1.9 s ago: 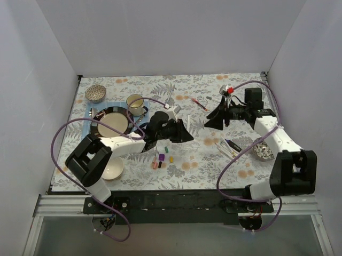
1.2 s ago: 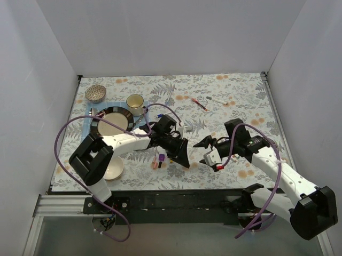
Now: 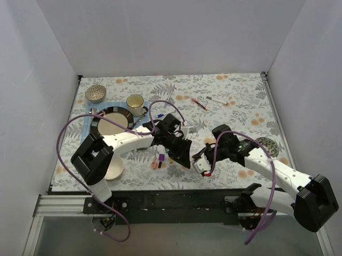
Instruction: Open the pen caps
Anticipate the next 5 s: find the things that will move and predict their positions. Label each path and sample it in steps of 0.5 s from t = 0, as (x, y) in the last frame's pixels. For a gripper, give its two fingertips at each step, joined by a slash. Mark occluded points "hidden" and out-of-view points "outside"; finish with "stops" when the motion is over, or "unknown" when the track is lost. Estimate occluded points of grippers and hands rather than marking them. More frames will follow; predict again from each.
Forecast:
white pen with light blue tip: (192, 159) (194, 162) (194, 162) (193, 155) (191, 151) hidden hidden (239, 144) stops
light blue pen cap: hidden hidden (189, 162) (186, 157) (183, 154) hidden hidden (169, 158) stops
robot's left gripper: (187, 166)/(190, 167) (186, 165)/(190, 166) (188, 166)/(189, 166) (178, 157)/(179, 158) (181, 160)/(182, 161) (171, 174)/(172, 175) (164, 157)/(165, 158) (163, 152)/(169, 153) (154, 137)/(172, 140) (139, 136)/(158, 140) (138, 135)/(157, 139)
robot's right gripper: (193, 158)/(192, 158) (193, 159)/(193, 159) (193, 159)/(193, 159) (186, 150)/(186, 150) (195, 148)/(195, 148) (215, 140)/(215, 140) (219, 134)/(219, 134) (223, 137)/(223, 137) (231, 139)/(231, 139) (234, 140)/(236, 138) (234, 133)/(238, 131)

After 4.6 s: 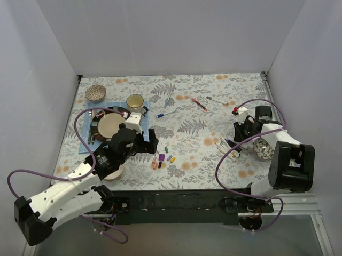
white marker with grey tip: (217, 101) (217, 101) (217, 101) (217, 101) (219, 103) (217, 121) (207, 132) (203, 135) (202, 134) (202, 134) (206, 138)
grey marker cap: (209, 98) (209, 98) (209, 98) (209, 98) (211, 99) (209, 115) (199, 124) (196, 127) (196, 126) (196, 126) hidden
robot's left gripper: (139, 136)/(158, 140) (138, 135)/(157, 139) (136, 134)/(155, 137) (135, 133)/(154, 137) (135, 133)/(154, 137) (151, 137)/(165, 137) (176, 134)/(185, 130) (191, 127)/(198, 124) (195, 123)/(198, 122) (196, 123)/(198, 123) (203, 126)/(204, 126)
robot's right gripper: (235, 139)/(237, 138) (233, 125)/(239, 121) (220, 107)/(230, 99) (215, 106)/(223, 99) (220, 105)/(220, 105) (218, 122)/(218, 122) (207, 132)/(207, 132) (202, 134)/(202, 134) (201, 134)/(201, 134) (200, 135)/(201, 134) (198, 137)/(198, 137)

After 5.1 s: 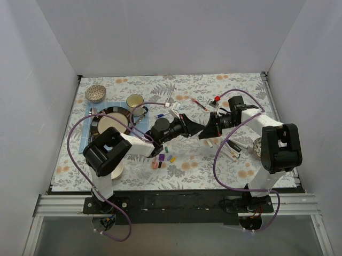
white marker with grey tip: (206, 139) (205, 143) (214, 138) (224, 140) (229, 141) (237, 140) stops
robot's left gripper: (202, 125)/(204, 125) (164, 81)/(165, 80) (168, 105)/(170, 105) (163, 147)/(165, 147) (162, 153)/(164, 153) (161, 152)/(163, 152) (161, 152)/(163, 152) (161, 152)/(163, 152) (162, 153)/(165, 153) (160, 149)/(167, 149) (145, 128)/(165, 132)
robot's right gripper: (198, 137)/(198, 137) (195, 140)/(195, 140) (203, 136)/(203, 136) (218, 137)/(219, 136) (221, 140)/(222, 140) (232, 138)/(233, 136) (233, 140)/(237, 137) (231, 140)/(235, 136) (229, 135)/(234, 130) (226, 135)/(231, 130) (208, 121)/(217, 112)

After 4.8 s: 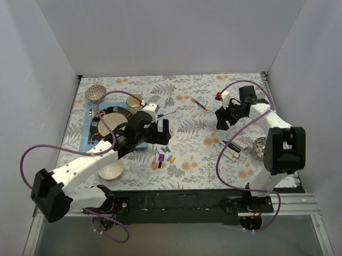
thin red pen: (199, 105) (199, 105) (201, 105) (202, 112) (196, 127) (190, 129) (190, 129) (191, 130) (195, 135) (195, 136) (195, 138)
robot's left gripper: (152, 133)/(170, 136) (137, 133)/(156, 137) (134, 132)/(154, 136) (142, 131)/(161, 132) (167, 129)/(180, 124) (176, 121)/(184, 117) (179, 117)/(182, 115) (183, 116)/(184, 116) (190, 121)/(192, 120) (190, 118)/(191, 117) (158, 80)/(160, 79)
robot's right gripper: (216, 128)/(224, 120) (200, 108)/(210, 100) (203, 108)/(204, 107) (205, 116)/(205, 116) (200, 131)/(200, 131) (194, 133)/(194, 133) (194, 134)/(194, 134) (194, 134)/(194, 134) (193, 140)/(194, 134) (190, 137)/(190, 137) (190, 140)/(190, 140)

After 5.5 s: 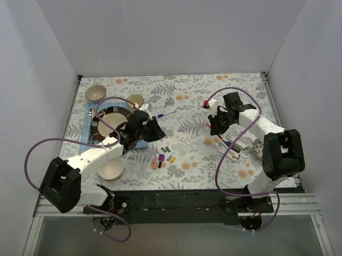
thin red pen: (215, 132) (222, 137) (229, 141) (228, 143) (227, 143) (227, 143) (227, 143) (227, 143) hidden hidden (227, 143)
white pen with dark blue tip: (167, 114) (167, 114) (167, 114) (167, 114) (167, 114) (167, 114) (167, 114) (167, 114) (167, 113) (167, 113) (178, 125)
dark blue pen cap: (160, 116) (160, 116) (160, 116) (160, 116) (160, 116) hidden hidden (160, 116) (160, 115) (160, 114) (170, 123)
robot's left gripper: (162, 134)/(164, 134) (157, 145)/(159, 145) (155, 147)/(158, 146) (155, 147)/(158, 147) (154, 147)/(161, 147) (159, 125)/(174, 127) (148, 113)/(167, 117) (130, 124)/(151, 127) (130, 124)/(150, 127) (129, 123)/(149, 127) (140, 124)/(155, 123)
robot's right gripper: (211, 133)/(212, 133) (224, 140)/(224, 139) (227, 142)/(228, 141) (226, 143)/(229, 140) (225, 141)/(229, 138) (217, 143)/(225, 132) (204, 137)/(203, 121) (178, 119)/(177, 107) (171, 116)/(171, 106) (170, 114)/(170, 114) (185, 131)/(185, 131)

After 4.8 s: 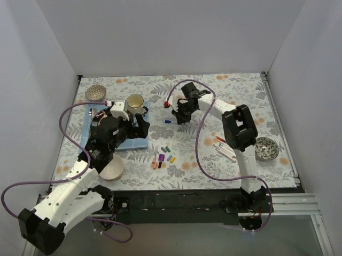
white pen with dark blue tip: (175, 123) (183, 129) (187, 133) (185, 134) (189, 133) (191, 138) (195, 141) (208, 134) (223, 133) (225, 136) (224, 137)
dark blue pen cap: (168, 122) (176, 126) (180, 129) (179, 130) (182, 128) (169, 116) (156, 105) (153, 117) (161, 141) (162, 145) (162, 147)
robot's left gripper: (131, 122)/(150, 123) (156, 135)/(165, 127) (170, 133)/(177, 122) (177, 129)/(180, 125) (181, 127)/(182, 125) (185, 128)/(186, 127) (147, 92)/(148, 91) (152, 117)/(154, 116) (160, 138)/(162, 138) (162, 143)/(164, 142) (162, 144)/(164, 144)
robot's right gripper: (178, 123)/(178, 123) (191, 136)/(191, 136) (189, 134)/(189, 134) (188, 135)/(188, 135) (188, 136)/(189, 134) (187, 135)/(187, 134) (187, 140)/(187, 140) (203, 128)/(203, 128) (220, 130)/(220, 130) (221, 133)/(221, 133) (220, 135)/(222, 133)

